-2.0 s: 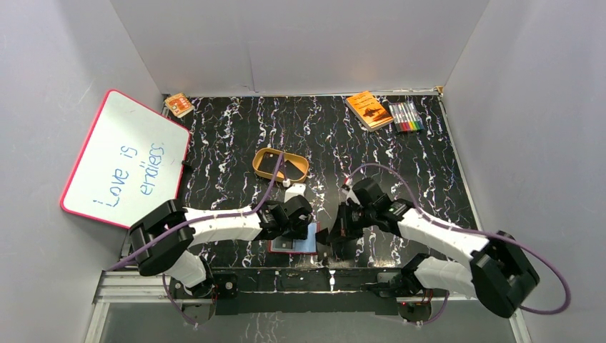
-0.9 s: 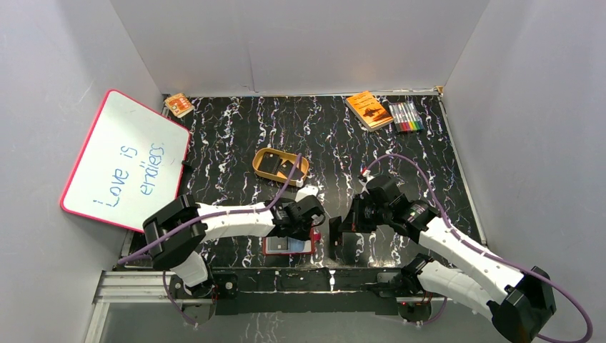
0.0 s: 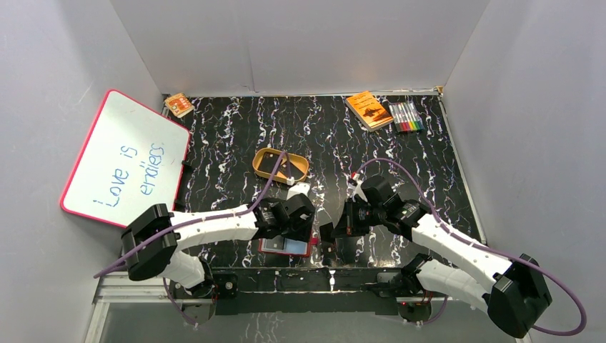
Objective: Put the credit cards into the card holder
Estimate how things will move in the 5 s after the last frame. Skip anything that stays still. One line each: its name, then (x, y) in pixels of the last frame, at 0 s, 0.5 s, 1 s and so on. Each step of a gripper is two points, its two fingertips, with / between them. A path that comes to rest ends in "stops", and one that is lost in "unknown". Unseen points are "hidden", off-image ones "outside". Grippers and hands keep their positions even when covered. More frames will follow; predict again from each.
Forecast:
black credit card: (327, 232) (329, 233) (330, 231) (323, 234) (314, 237) (306, 238) (301, 238) (295, 239) (285, 238) stops
robot's left gripper: (293, 230)/(309, 234) (290, 233)/(304, 238) (299, 235)/(301, 236) (291, 235)/(292, 235) (283, 231)/(285, 231) (286, 230)/(288, 230) (284, 230)/(290, 230) (279, 222)/(295, 221) (267, 224)/(281, 222) (262, 230)/(266, 229) (255, 232)/(262, 230)
robot's right gripper: (332, 235)/(332, 235) (334, 234)/(334, 234) (336, 231)/(336, 231) (328, 234)/(328, 234) (319, 238)/(319, 238) (310, 237)/(310, 237) (303, 235)/(303, 235) (295, 233)/(295, 233) (285, 233)/(285, 233) (293, 232)/(293, 232) (292, 232)/(292, 232)

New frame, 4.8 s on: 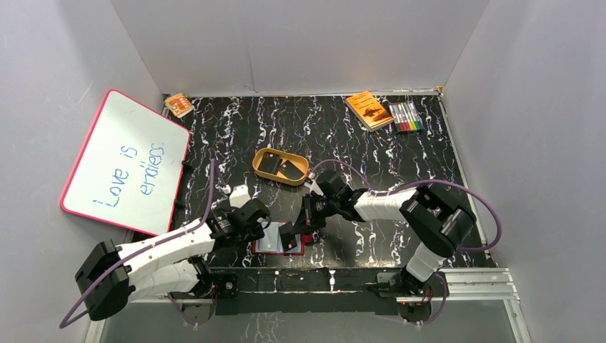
red card holder: (279, 238) (279, 238) (281, 238) (282, 238) (284, 237) (286, 237) (287, 238) (288, 238) (290, 240) (291, 242) (295, 243)

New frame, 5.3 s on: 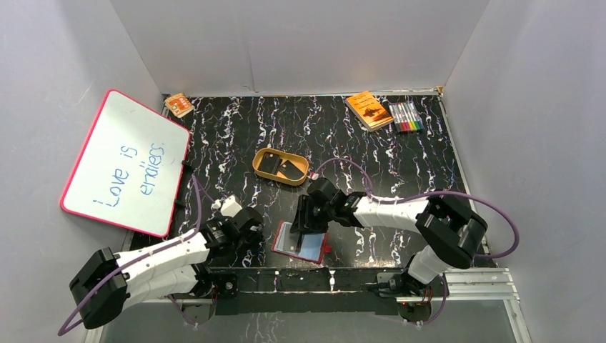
red card holder: (299, 243) (299, 243) (299, 243) (299, 242) (298, 240) (294, 229) stops
black credit card: (292, 171) (292, 171) (292, 171) (292, 171) (292, 171) (292, 171) (292, 171) (292, 171) (298, 168) (312, 164) (314, 163)
yellow oval tray with black cards: (280, 166) (280, 166) (280, 166) (280, 166) (280, 166) (280, 166) (280, 166) (280, 166) (286, 165) (300, 162) (303, 161)
robot's left gripper: (259, 238)/(263, 236) (266, 236)/(269, 234) (267, 236)/(270, 234) (272, 235)/(273, 234) (269, 236)/(270, 235) (262, 236)/(266, 233) (246, 225)/(262, 216) (233, 199)/(249, 188) (234, 187)/(248, 176) (235, 191)/(250, 181) (235, 196)/(250, 187)
robot's right gripper: (291, 230)/(303, 232) (304, 224)/(304, 224) (304, 247)/(304, 247) (300, 247)/(300, 247) (295, 240)/(295, 240) (296, 225)/(301, 224) (307, 199)/(321, 196) (290, 165)/(302, 167) (287, 161)/(297, 162) (302, 160)/(313, 160) (305, 152)/(317, 153)

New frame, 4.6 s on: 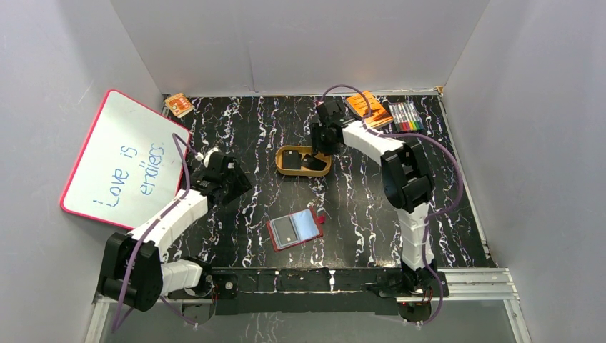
black credit card: (314, 163) (314, 163) (313, 163) (309, 162) (308, 162) (311, 162) (311, 159) (309, 153) (313, 157) (330, 198) (341, 222)
robot's left gripper: (235, 195)/(250, 185) (237, 202)/(252, 193) (239, 205)/(253, 196) (239, 205)/(252, 197) (239, 206)/(252, 197) (239, 206)/(251, 197) (238, 207)/(251, 199) (236, 207)/(248, 199) (239, 207)/(251, 199) (263, 229)/(283, 224) (264, 231)/(285, 228)
robot's right gripper: (312, 155)/(324, 155) (289, 152)/(302, 155) (290, 157)/(300, 160) (294, 161)/(299, 163) (297, 162)/(299, 162) (303, 162)/(304, 162) (302, 158)/(302, 158) (307, 154)/(307, 154) (318, 158)/(318, 158) (342, 215)/(342, 215) (347, 220)/(347, 220)

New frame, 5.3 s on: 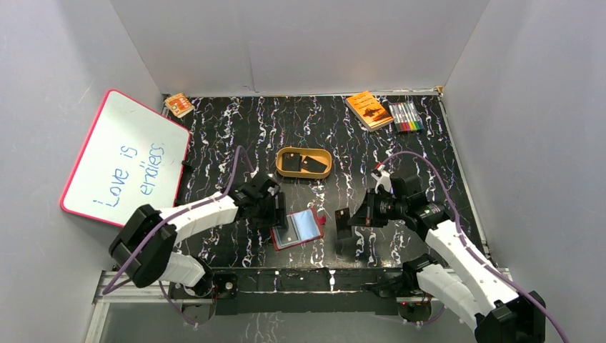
black credit card: (343, 223) (345, 229) (339, 230) (341, 231) (335, 241) (338, 241) (340, 243) (337, 243) (333, 236) (330, 232) (327, 232)
robot's left gripper: (268, 228)/(287, 226) (274, 219)/(292, 218) (285, 214)/(305, 214) (305, 223)/(319, 226) (295, 219)/(312, 221) (305, 222)/(320, 226) (308, 223)/(312, 224) stops
robot's right gripper: (348, 222)/(348, 222) (351, 232)/(351, 232) (346, 230)/(346, 230) (347, 238)/(347, 238) (342, 243)/(342, 243) (345, 243)/(345, 243) (346, 245)/(346, 245) (343, 242)/(343, 242) (337, 232)/(337, 232) (335, 230)/(335, 230) (332, 230)/(332, 230)

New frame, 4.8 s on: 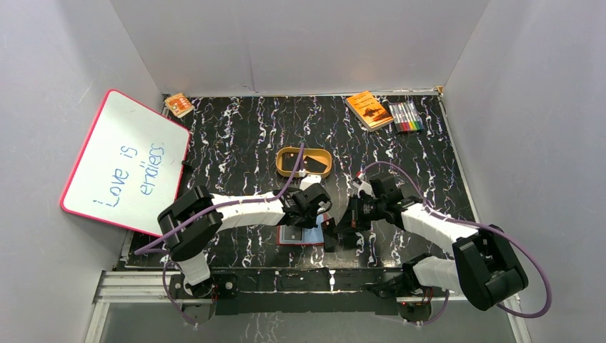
black credit card: (329, 232) (325, 231) (323, 232) (316, 234) (303, 233) (303, 225) (306, 231) (304, 231) stops
robot's left gripper: (308, 223)/(310, 223) (307, 222)/(309, 223) (298, 225)/(302, 226) (295, 214)/(301, 215) (268, 221)/(274, 221) (273, 219)/(279, 218) (259, 225)/(265, 223) (254, 234)/(260, 232) stops
robot's right gripper: (334, 230)/(334, 230) (330, 228)/(330, 228) (328, 231)/(328, 231) (321, 230)/(321, 230) (304, 232)/(304, 232) (304, 224)/(304, 224) (313, 226)/(313, 226) (310, 228)/(310, 228) stops

